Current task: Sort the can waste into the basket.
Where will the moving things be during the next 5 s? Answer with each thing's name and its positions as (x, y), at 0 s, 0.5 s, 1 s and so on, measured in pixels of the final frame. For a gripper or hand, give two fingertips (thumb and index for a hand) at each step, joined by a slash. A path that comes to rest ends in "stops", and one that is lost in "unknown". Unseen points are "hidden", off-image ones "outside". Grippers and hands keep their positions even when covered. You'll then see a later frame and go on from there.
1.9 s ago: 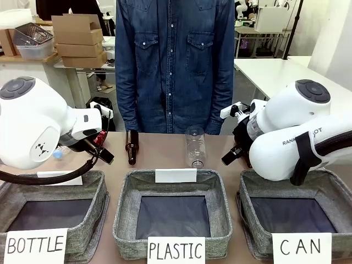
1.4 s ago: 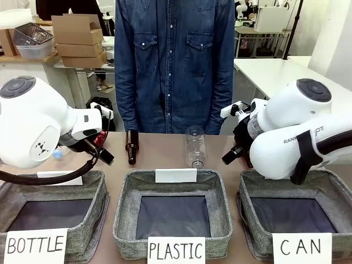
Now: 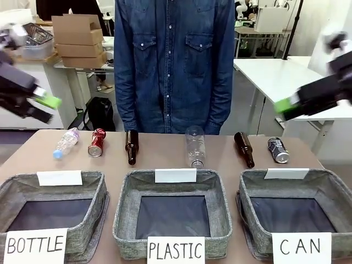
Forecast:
brown glass bottle: (244, 148) (244, 148) (244, 148) (233, 137) (221, 127) (181, 53) (169, 20) (166, 22) (151, 26) (106, 112) (61, 198)
hand on the left: outside outside outside outside outside outside (156, 102)/(155, 110) (172, 31)/(172, 38) (166, 22)/(150, 19) (119, 105)/(100, 113) (72, 189)/(50, 208)
hand on the right: outside outside (200, 131)/(204, 136) (203, 124)/(213, 131) (207, 116)/(222, 126) (187, 45)/(172, 64) (175, 11)/(163, 28) (179, 29)/(178, 47) (197, 130)/(202, 134) (203, 131)/(207, 135) (208, 133)/(211, 137)
robot's left gripper: (59, 107)/(53, 119) (16, 74)/(28, 107) (12, 81)/(26, 114) (24, 81)/(29, 114) (82, 76)/(70, 103) (99, 109)/(78, 124) (103, 119)/(82, 132) (105, 132)/(84, 141) (99, 131)/(78, 137) (46, 107)/(36, 124) (10, 118)/(10, 141)
robot's right gripper: (282, 117)/(275, 108) (330, 102)/(344, 70) (329, 105)/(344, 73) stops

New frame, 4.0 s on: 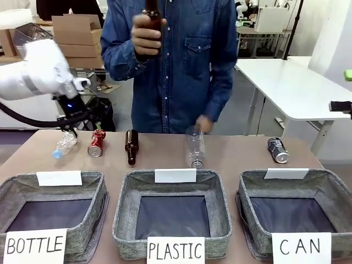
brown glass bottle: (151, 26) (106, 112) (61, 198) (48, 213) stops
brown glass bottle: (132, 146) (132, 146) (132, 146) (132, 146) (132, 146) (132, 146) (132, 146) (132, 146) (132, 146) (139, 136) (162, 51)
hand on the left: (166, 22)/(150, 19) (119, 105)/(100, 113) (72, 189)/(50, 208) (73, 167)/(51, 175) (127, 123)/(119, 128) outside outside (141, 134)/(135, 139) (141, 143)/(135, 147) (148, 137)/(141, 138) (160, 42)/(175, 54)
hand on the right: (197, 130)/(202, 134) (203, 131)/(207, 135) (208, 133)/(211, 137) (211, 135)/(214, 139) outside outside outside outside outside outside outside
robot's left gripper: (99, 131)/(78, 137) (46, 107)/(36, 124) (10, 118)/(10, 141) outside outside/(6, 127) (100, 108)/(82, 120) (103, 129)/(81, 131) (104, 139)/(82, 141) (110, 143)/(93, 146) (104, 146)/(99, 147) (102, 144)/(93, 146)

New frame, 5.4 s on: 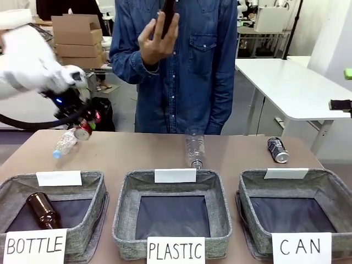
crushed red can: (88, 124) (37, 127) hidden hidden hidden (105, 103) (194, 119) (223, 127) (231, 131) (239, 136) (268, 150)
brown glass bottle: (166, 20) (141, 62) (49, 194) (31, 206) (20, 212) stops
small plastic bottle with blue cap: (67, 143) (67, 143) hidden hidden (67, 143) (67, 143) (67, 143) (67, 143) (68, 144) (68, 144) (125, 92)
hand on the left: (153, 21)/(177, 15) (140, 54)/(155, 71) (62, 183)/(52, 193) (54, 184)/(38, 197) (104, 144)/(98, 154) outside outside outside outside (81, 142)/(62, 141) (127, 90)/(127, 95)
robot's left gripper: (95, 129)/(85, 131) (46, 131)/(42, 133) outside outside outside (73, 113)/(73, 118) (196, 112)/(190, 113) (232, 140)/(224, 136) (232, 140)/(224, 136) (242, 146)/(234, 139) (291, 166)/(282, 158)
robot's right gripper: (331, 105)/(346, 73) (331, 105)/(346, 73) (331, 105)/(346, 73) (331, 104)/(346, 73) (331, 104)/(346, 73) (330, 104)/(345, 73) (331, 106)/(346, 74) (331, 106)/(345, 75) (338, 111)/(349, 81) outside outside

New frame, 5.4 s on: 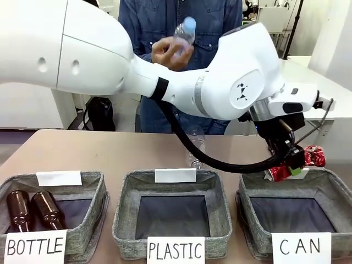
crushed red can: (295, 164) (300, 212) (306, 212) stops
small plastic bottle with blue cap: (182, 39) (182, 30) (179, 31) (177, 78) (176, 124) (170, 160) (160, 189) (153, 212) stops
hand on the left: (172, 39)/(192, 48) (171, 35)/(195, 36) outside outside (171, 123)/(168, 147) (167, 121)/(164, 141) (161, 118)/(158, 129) (156, 116)/(153, 120) outside outside outside
robot's left gripper: (301, 176)/(288, 163) (304, 173)/(288, 157) (289, 159)/(270, 140) (169, 122)/(152, 116) (45, 114)/(46, 139) (30, 107)/(35, 136) (33, 110)/(36, 137) stops
robot's right gripper: outside outside outside (309, 102)/(312, 74) (282, 95)/(285, 65) (291, 97)/(293, 68) (288, 98)/(290, 68) (290, 100)/(289, 72) (308, 115)/(286, 109) (320, 117)/(294, 113) (297, 135)/(276, 131)

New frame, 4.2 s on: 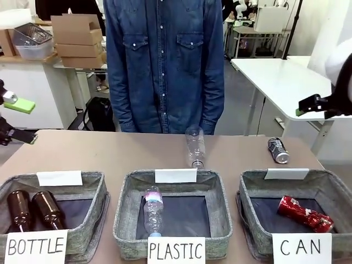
dented black can: (278, 150) (278, 150) (278, 150) (278, 150) (278, 150) (279, 151) (279, 151) (295, 146) (311, 142) (320, 156) (316, 164)
large clear plastic bottle: (196, 147) (196, 147) (196, 146) (198, 142) (201, 135) (191, 33) (188, 42) (183, 120) (178, 198) (181, 210) (182, 210)
hand on the right: outside outside (186, 128)/(201, 139) (188, 124)/(205, 137) (191, 116)/(211, 135) (210, 35)/(178, 43) (206, 41)/(175, 54) (187, 112)/(175, 125) (168, 183)/(176, 196) (175, 153)/(187, 167) (198, 116)/(201, 122)
robot's right gripper: (323, 117)/(297, 113) (311, 125)/(288, 120) (293, 142)/(273, 139) (286, 150)/(266, 145) (286, 152)/(269, 148) (283, 154)/(273, 152) (282, 154)/(273, 153) (288, 140)/(278, 138) (305, 136)/(299, 136) (314, 159)/(317, 167) (310, 155)/(320, 171)

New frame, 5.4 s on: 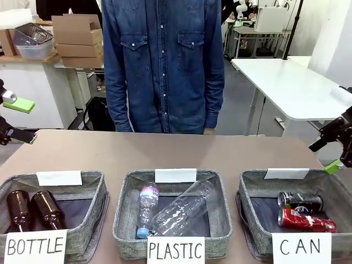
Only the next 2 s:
robot's right gripper: (312, 151)/(325, 170) (307, 146)/(317, 157) (302, 121)/(302, 102) (301, 120)/(299, 96) (300, 120)/(300, 96)

